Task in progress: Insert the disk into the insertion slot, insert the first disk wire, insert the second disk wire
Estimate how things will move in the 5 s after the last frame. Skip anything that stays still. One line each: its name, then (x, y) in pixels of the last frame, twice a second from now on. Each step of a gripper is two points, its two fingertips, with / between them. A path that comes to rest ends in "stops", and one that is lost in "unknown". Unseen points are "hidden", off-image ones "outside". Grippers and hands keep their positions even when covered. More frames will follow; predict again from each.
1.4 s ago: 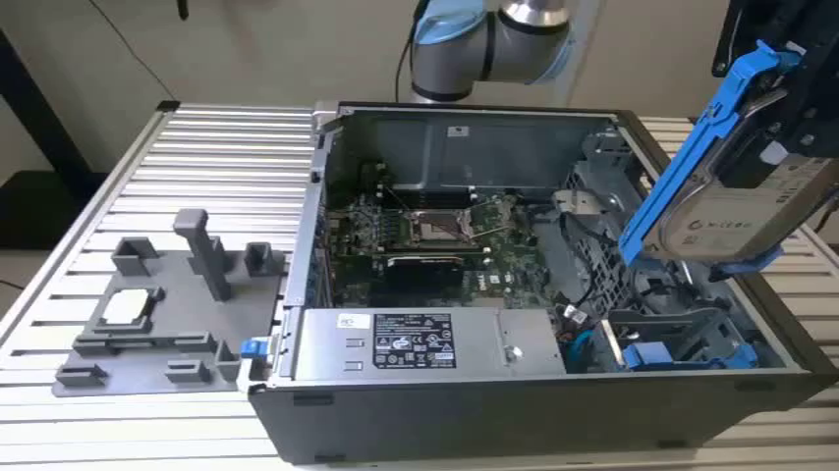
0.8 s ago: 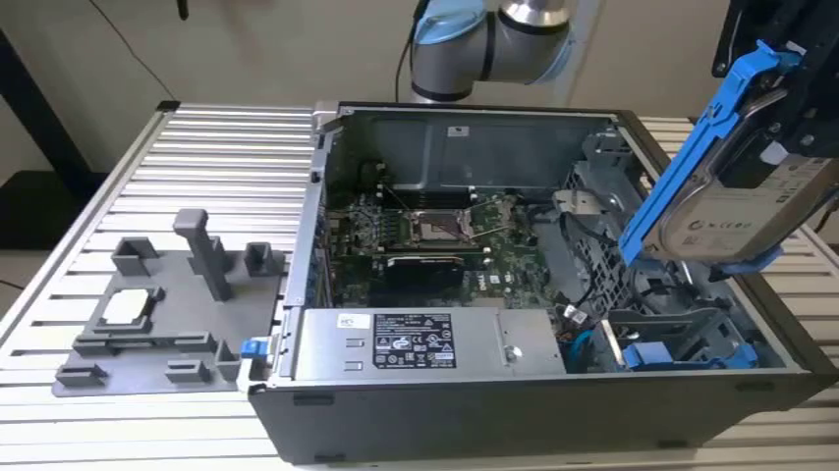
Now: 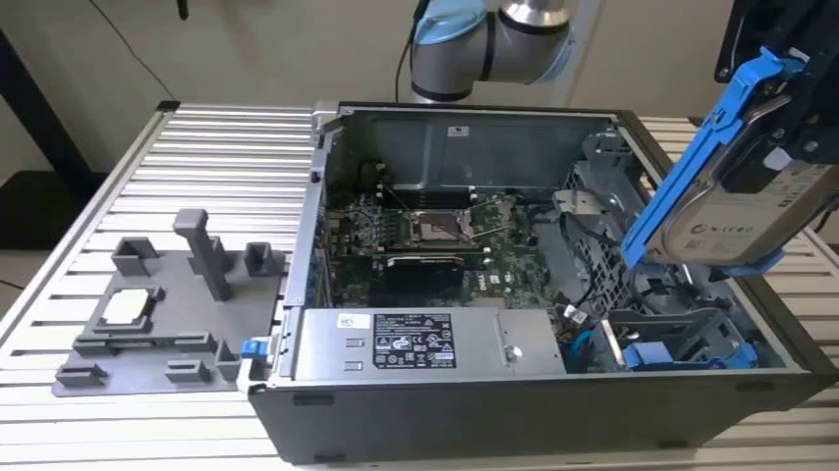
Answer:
hard disk in blue caddy: (759, 174) (762, 182) (766, 191) (768, 199) (766, 207) (763, 214) (759, 221) (755, 229) (750, 237) (745, 245) (739, 253)
gripper: (716, 168)/(737, 191) (723, 174)/(745, 198) (727, 183)/(750, 208) (726, 191)/(748, 216) (722, 199)/(745, 223) (720, 205)/(741, 230) (717, 212)/(739, 237) (714, 218)/(735, 243) (709, 225)/(729, 250) (704, 233)/(724, 257) (700, 239)/(719, 264)

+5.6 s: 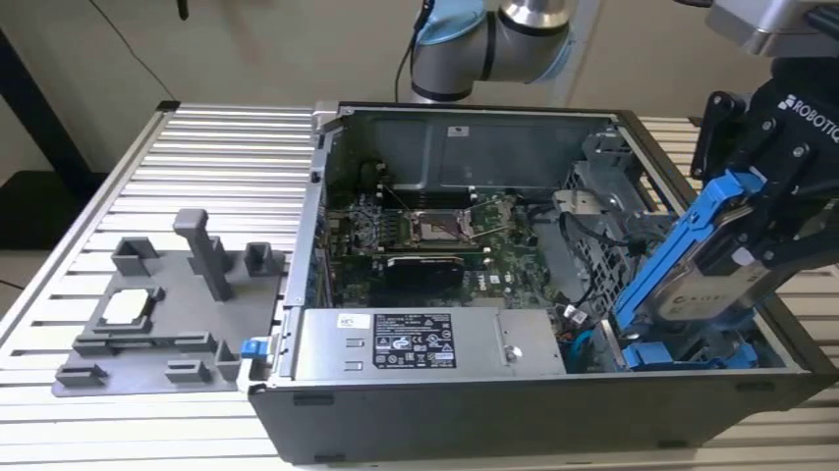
hard disk in blue caddy: (733, 262) (729, 267) (725, 272) (721, 277) (717, 282) (713, 288) (708, 293) (703, 299) (701, 303) (698, 307) (695, 311)
gripper: (694, 248)/(712, 273) (689, 255)/(707, 280) (687, 259)/(705, 284) (685, 263)/(702, 287) (680, 269)/(697, 293) (675, 276)/(691, 300) (670, 283)/(685, 307) (665, 290)/(680, 313) (660, 296)/(674, 319) (655, 302)/(669, 325) (655, 302)/(669, 326)

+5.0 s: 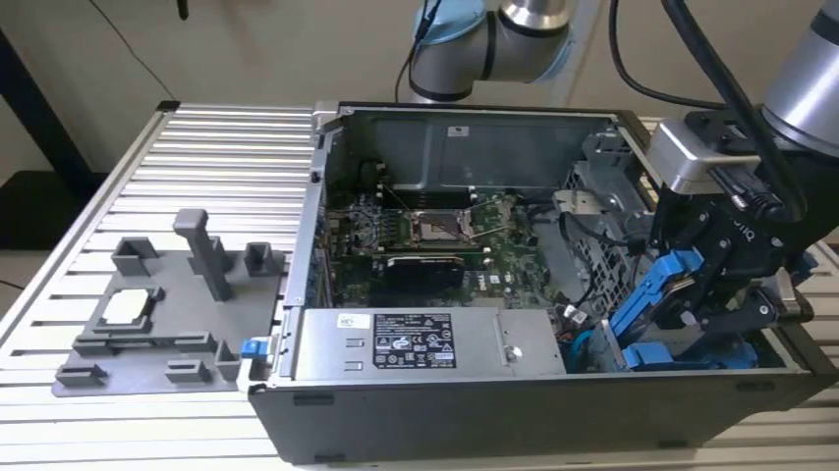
hard disk in blue caddy: (695, 311) (681, 325) (668, 339) (659, 347) stops
gripper: (655, 302)/(669, 326) (653, 298)/(672, 329) (663, 286)/(683, 318) (676, 271)/(698, 303) (677, 269)/(700, 301) (677, 269)/(700, 301) (682, 269)/(705, 301) (694, 269)/(718, 301) (708, 269)/(732, 300) (721, 268)/(747, 300) (734, 268)/(760, 300)

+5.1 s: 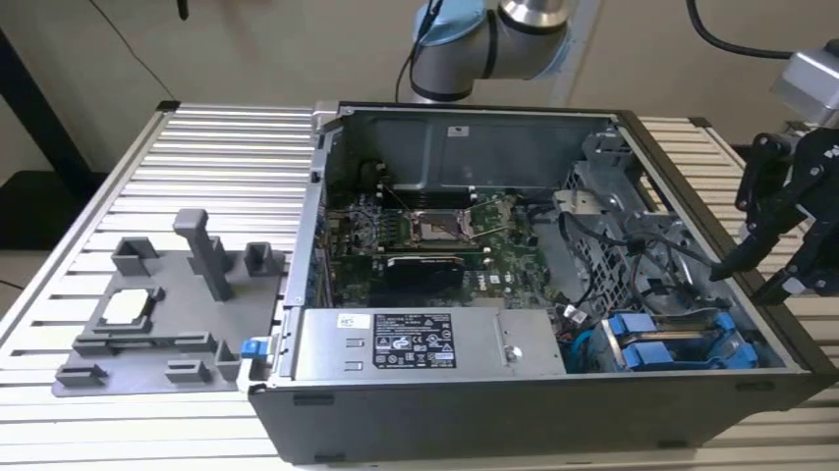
gripper: (736, 268)/(762, 300) (737, 268)/(764, 299) (737, 268)/(764, 300) (733, 263)/(759, 294) (730, 260)/(756, 290) (726, 258)/(751, 286) (715, 255)/(739, 282) stops

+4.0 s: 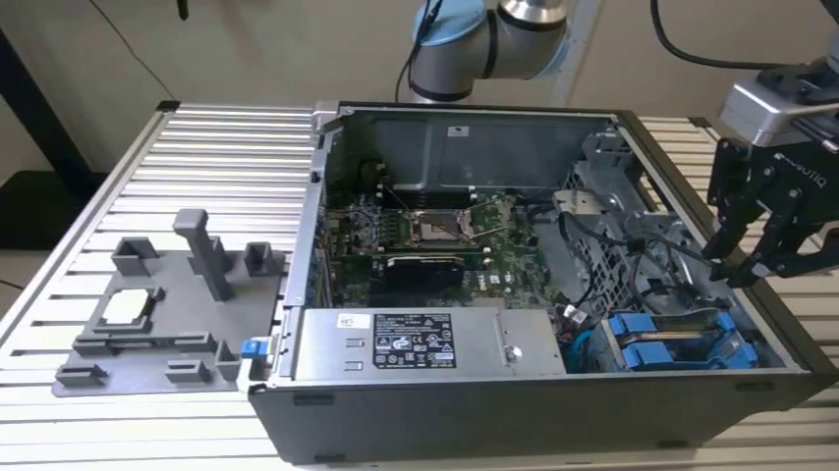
gripper: (713, 256)/(737, 282) (713, 256)/(737, 283) (713, 256)/(737, 283) (716, 260)/(733, 279) (721, 266)/(728, 274) (721, 266)/(728, 274) (721, 266)/(728, 274) (720, 269)/(727, 277) (718, 276)/(725, 284) (712, 283)/(719, 292) (706, 290)/(713, 299)

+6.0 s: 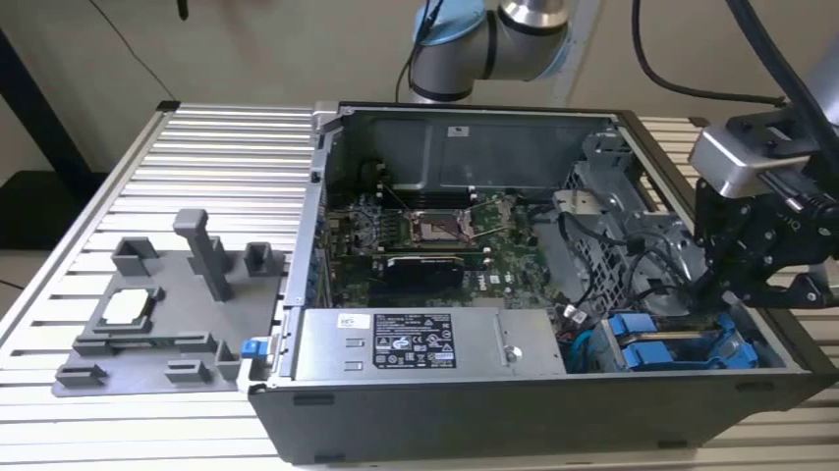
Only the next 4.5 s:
gripper: (703, 297)/(710, 306) (702, 297)/(709, 306) (702, 297)/(709, 306) (699, 301)/(706, 309) (697, 303)/(704, 312) (696, 305)/(702, 314) (697, 306)/(703, 314) (695, 308)/(701, 317) stops

